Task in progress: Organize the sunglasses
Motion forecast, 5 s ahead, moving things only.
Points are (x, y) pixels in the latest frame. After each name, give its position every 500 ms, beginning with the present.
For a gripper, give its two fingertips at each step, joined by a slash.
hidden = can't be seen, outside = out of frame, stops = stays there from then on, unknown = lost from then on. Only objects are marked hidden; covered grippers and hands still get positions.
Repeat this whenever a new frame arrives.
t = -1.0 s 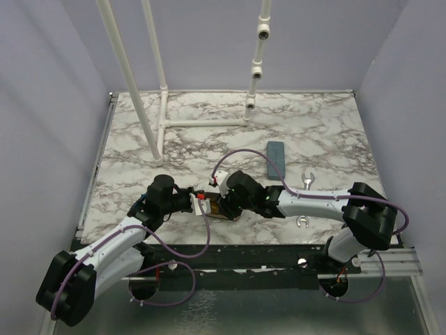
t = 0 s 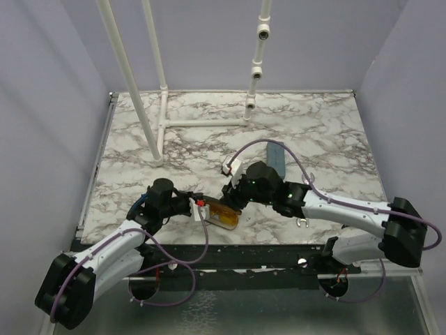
black glasses case: (222, 212) (217, 214) (216, 212) (217, 212) (219, 209) (222, 204) (226, 199) (231, 194) (234, 193) stops
robot's left gripper: (203, 196)/(203, 196) (200, 198)/(200, 198) (198, 200)/(198, 201) (198, 199)/(198, 200) (198, 199)/(198, 199) (194, 194)/(191, 204) (190, 193)/(189, 204) (189, 193)/(188, 204) (189, 192)/(188, 204) (184, 193)/(188, 211) (154, 171)/(175, 185)
robot's right gripper: (220, 200)/(225, 191) (218, 203)/(227, 191) (212, 211)/(220, 197) (209, 223)/(218, 204) (211, 220)/(218, 207) (223, 207)/(234, 195) (224, 203)/(239, 186) (223, 186)/(223, 185) (227, 202)/(227, 201) (221, 186)/(236, 168) (297, 147)/(320, 152)

